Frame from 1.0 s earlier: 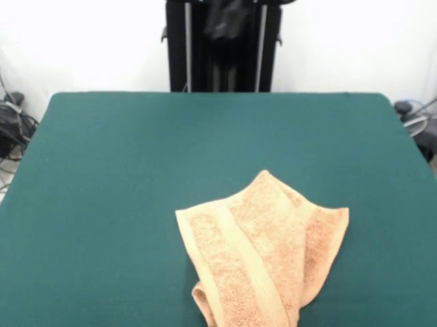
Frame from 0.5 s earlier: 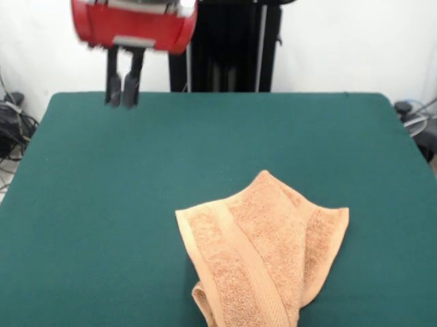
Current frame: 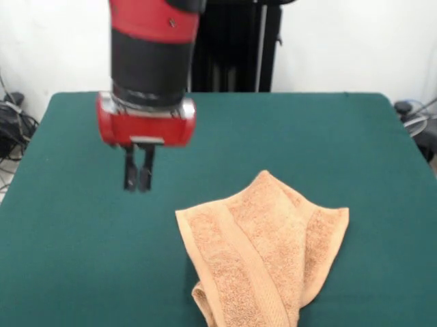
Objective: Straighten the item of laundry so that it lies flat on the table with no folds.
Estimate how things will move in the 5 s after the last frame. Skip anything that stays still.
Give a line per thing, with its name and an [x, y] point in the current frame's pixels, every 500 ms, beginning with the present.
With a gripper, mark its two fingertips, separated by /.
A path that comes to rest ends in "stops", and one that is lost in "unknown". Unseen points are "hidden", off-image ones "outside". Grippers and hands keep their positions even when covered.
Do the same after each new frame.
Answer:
gripper: [137, 188]/[137, 188] [199, 195]/[184, 196] [231, 191]/[206, 195] [227, 207]/[203, 211] [226, 211]/[202, 214] [208, 214]/[207, 215] [207, 215]/[207, 215] [217, 196]/[192, 199] [141, 142]/[117, 142] [150, 150]/[128, 150] [198, 164]/[176, 166]

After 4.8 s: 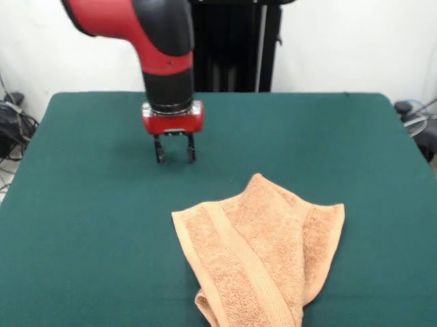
orange towel: [258, 256] [258, 256] [259, 256] [258, 259] [256, 264] [254, 267] [250, 268] [239, 258] [186, 219] [144, 168] [143, 147]
gripper: [191, 160]/[170, 162] [229, 172]/[207, 174] [278, 172]/[254, 176] [270, 201]/[245, 205] [259, 225]/[233, 230] [248, 238]/[228, 242] [238, 240]/[237, 240] [231, 228]/[231, 228] [191, 146]/[190, 146] [148, 88]/[147, 88] [155, 76]/[154, 76]

